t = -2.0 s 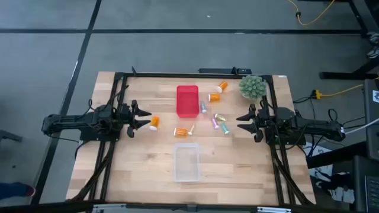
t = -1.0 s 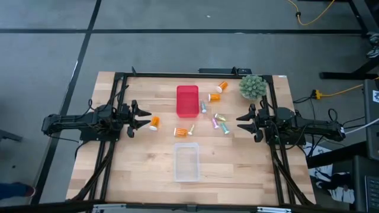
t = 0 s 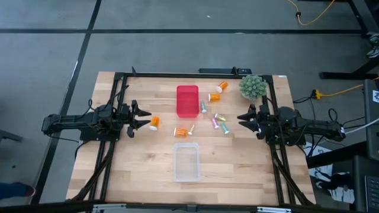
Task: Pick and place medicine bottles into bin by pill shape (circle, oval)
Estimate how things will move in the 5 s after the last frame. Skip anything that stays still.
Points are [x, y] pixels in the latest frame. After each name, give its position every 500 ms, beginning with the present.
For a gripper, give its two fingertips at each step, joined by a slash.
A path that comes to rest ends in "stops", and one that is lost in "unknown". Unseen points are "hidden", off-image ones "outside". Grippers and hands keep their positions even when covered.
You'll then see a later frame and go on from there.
orange pill bottle: [155, 123] [155, 123] [155, 123] [155, 123] [155, 123] [155, 123] [155, 123] [155, 123] [155, 123] [158, 125] [160, 130]
robot's left gripper: [152, 115]/[151, 121] [152, 115]/[151, 121] [152, 115]/[151, 121] [152, 115]/[151, 121] [152, 115]/[151, 121] [152, 115]/[151, 121] [152, 113]/[152, 119] [146, 114]/[148, 118] [145, 114]/[148, 120] [145, 114]/[148, 119] [166, 120]/[169, 125]
robot's right gripper: [239, 122]/[238, 118] [232, 117]/[232, 112] [222, 96]/[225, 91] [214, 91]/[217, 86] [216, 99]/[219, 95] [215, 102]/[218, 97] stops

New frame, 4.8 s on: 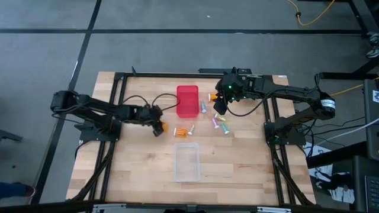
orange pill bottle: [162, 128] [157, 132] [156, 133] [170, 129] [185, 126] [192, 126] [203, 125] stops
orange pill bottle: [181, 132] [181, 132] [181, 132] [185, 133] [192, 134] [197, 138] [204, 143] stops
pale yellow thread spool: [191, 130] [191, 130] [191, 130] [194, 129] [198, 129] [203, 130] [211, 133] stops
robot's left gripper: [161, 118]/[164, 123] [150, 119]/[153, 124] [137, 134]/[139, 139] [168, 129]/[169, 134] [170, 125]/[171, 131] [182, 126]/[182, 132] [181, 116]/[181, 122] [159, 115]/[160, 122] [149, 109]/[151, 115] [148, 107]/[149, 114] [151, 113]/[151, 120]

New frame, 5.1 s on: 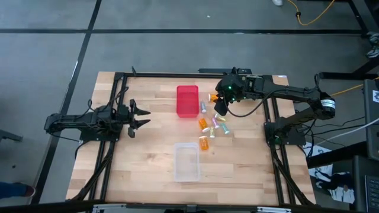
yellow thread spool: [220, 117] [220, 117] [220, 117] [220, 117] [220, 117] [220, 117] [220, 117] [219, 119] [210, 128] [202, 138] [194, 145]
robot's right gripper: [214, 102]/[217, 97] [214, 102]/[217, 97] [214, 100]/[217, 96] [219, 110]/[223, 107] [221, 120]/[224, 116] [221, 119]/[224, 115] [221, 121]/[223, 117] [220, 120]/[222, 117] [216, 116]/[218, 114] [196, 128]/[195, 124] [194, 149]/[192, 145]

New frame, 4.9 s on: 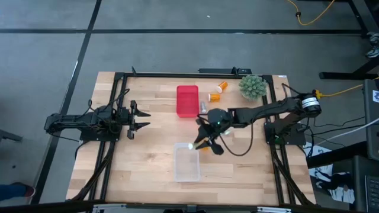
yellow thread spool: [195, 145] [191, 147] [187, 149] [189, 152] [190, 155] stops
green thread spool: [224, 128] [224, 128] [224, 128] hidden hidden hidden [224, 128] [224, 128] [224, 128] [224, 128] [218, 133]
robot's right gripper: [195, 149]/[193, 145] [189, 151]/[187, 147] [189, 150]/[187, 146] [189, 149]/[187, 144] [208, 136]/[208, 132] [226, 123]/[229, 120] [224, 122]/[230, 117] [222, 126]/[228, 122] [223, 132]/[230, 127] [223, 131]/[229, 127] [226, 127]/[228, 125]

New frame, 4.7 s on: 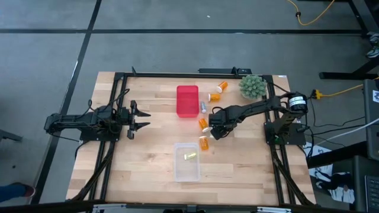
green thread spool: [224, 128] [213, 136] [202, 143] [191, 150] [189, 157] [190, 168] [192, 173] stops
robot's right gripper: [224, 130]/[228, 127] [220, 124]/[223, 121] [192, 137]/[192, 133] [191, 153]/[190, 150] [189, 154]/[187, 150] [188, 153]/[186, 147] [198, 138]/[196, 132] [229, 114]/[234, 109] [220, 112]/[225, 108] [213, 118]/[219, 114] [212, 122]/[217, 119]

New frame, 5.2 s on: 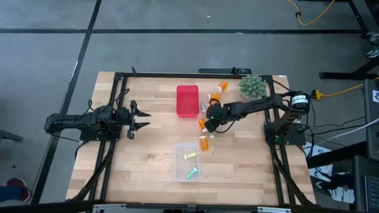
pink thread spool: hidden hidden hidden [194, 134] [190, 148] [189, 148] stops
robot's right gripper: [213, 123]/[217, 119] [215, 122]/[218, 120] [204, 120]/[207, 117] [192, 137]/[192, 133] [190, 151]/[189, 147] [188, 152]/[187, 147] [188, 151]/[186, 146] [193, 142]/[193, 136] [208, 125]/[212, 120] [209, 126]/[214, 124] [210, 130]/[215, 128]

